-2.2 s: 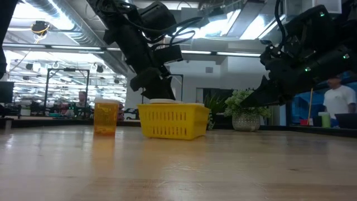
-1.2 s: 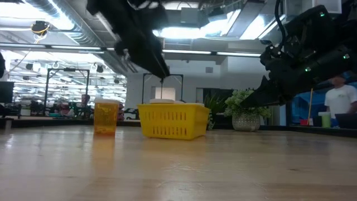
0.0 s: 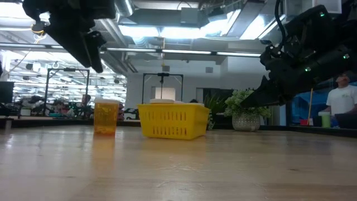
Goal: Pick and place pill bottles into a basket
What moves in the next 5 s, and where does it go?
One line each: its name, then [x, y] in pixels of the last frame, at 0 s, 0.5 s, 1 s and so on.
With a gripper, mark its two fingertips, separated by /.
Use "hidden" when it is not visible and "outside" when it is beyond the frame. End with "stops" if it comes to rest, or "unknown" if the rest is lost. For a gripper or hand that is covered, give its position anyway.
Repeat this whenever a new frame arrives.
orange pill bottle with white cap: [105, 117] [105, 117] [110, 118] [111, 118] [111, 118] [111, 118] [112, 118] [112, 115] [112, 109] [111, 87] [111, 60]
robot's left gripper: [101, 72]/[90, 67] [94, 106]/[86, 105] [101, 114]/[98, 112] [98, 119]/[94, 116] [105, 126]/[102, 127] [114, 127]/[111, 129] [119, 130]/[118, 133] [120, 129]/[119, 131] [121, 129]/[119, 131] [122, 104]/[117, 103] [125, 66]/[120, 62]
robot's right gripper: [239, 105]/[239, 105] [239, 105]/[239, 106] [239, 105]/[239, 106] [239, 105]/[239, 106] [239, 105]/[239, 106] [239, 105]/[239, 106] [239, 105]/[239, 106] [239, 105]/[239, 106] [239, 105]/[239, 106] [239, 105]/[239, 106] [229, 81]/[229, 82]

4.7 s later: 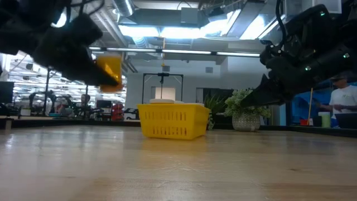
orange pill bottle with white cap: [110, 73] [111, 51] [134, 32] [157, 41] [160, 43] [160, 44] [160, 45] [160, 46] stops
robot's left gripper: [122, 88]/[118, 85] [125, 65]/[121, 59] [146, 47]/[143, 43] [169, 57]/[166, 53] [171, 57]/[169, 54] [170, 59]/[168, 56] [170, 58]/[168, 54] [171, 58]/[169, 55] [170, 58]/[168, 55] [170, 58]/[167, 55] [168, 62]/[164, 58]
robot's right gripper: [238, 104]/[238, 104] [220, 65]/[220, 67] [200, 34]/[200, 42] [179, 30]/[180, 40] [163, 27]/[165, 38] [161, 35]/[165, 44] [161, 34]/[165, 44] [153, 33]/[158, 43] [153, 36]/[158, 45] [154, 38]/[157, 44] [154, 40]/[157, 46]

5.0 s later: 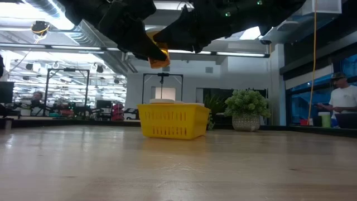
orange pill bottle with white cap: [157, 47] [159, 48] [163, 46] [169, 41] [175, 37] [187, 49] [185, 65] [183, 80] [182, 93] [181, 100] [182, 106]
robot's left gripper: [168, 62]/[164, 58] [167, 59]/[163, 56] [168, 57]/[164, 51] [159, 53]/[154, 47] [143, 41]/[136, 34] stops
robot's right gripper: [154, 40]/[157, 46] [157, 38]/[159, 44] [160, 40]/[162, 46] [162, 38]/[164, 44] [175, 27]/[176, 34] [186, 39]/[186, 47] [186, 47]/[186, 55] [181, 68]/[183, 73] [179, 79]/[182, 82] [178, 92]/[181, 94] [180, 98]/[183, 99]

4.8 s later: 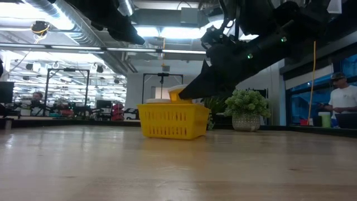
orange pill bottle with white cap: [181, 104] [184, 110] [185, 116] stops
robot's left gripper: [143, 43]/[136, 35] [143, 43]/[136, 35] [143, 42]/[136, 35] [143, 42]/[136, 35] [143, 42]/[136, 35] [140, 52]/[135, 49] [125, 50]/[125, 50] [105, 35]/[105, 35] [98, 36]/[98, 36] [97, 36]/[97, 36] [99, 42]/[98, 42]
robot's right gripper: [178, 96]/[182, 97] [182, 102]/[185, 103] [180, 100]/[185, 102] [183, 99]/[188, 101] [189, 64]/[192, 69] [202, 61]/[202, 61] [217, 58]/[217, 59] [236, 39]/[236, 39] [252, 33]/[252, 33] [257, 41]/[257, 41] [259, 39]/[259, 39]

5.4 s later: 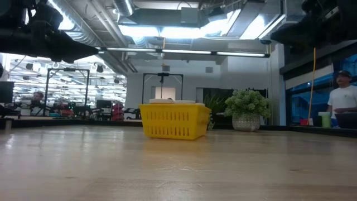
robot's right gripper: [270, 36]/[270, 36] [274, 49]/[274, 49] [274, 53]/[274, 53] [276, 60]/[275, 61] [276, 60]/[275, 61] [276, 59]/[275, 59] [287, 46]/[286, 46] [296, 40]/[295, 41] stops

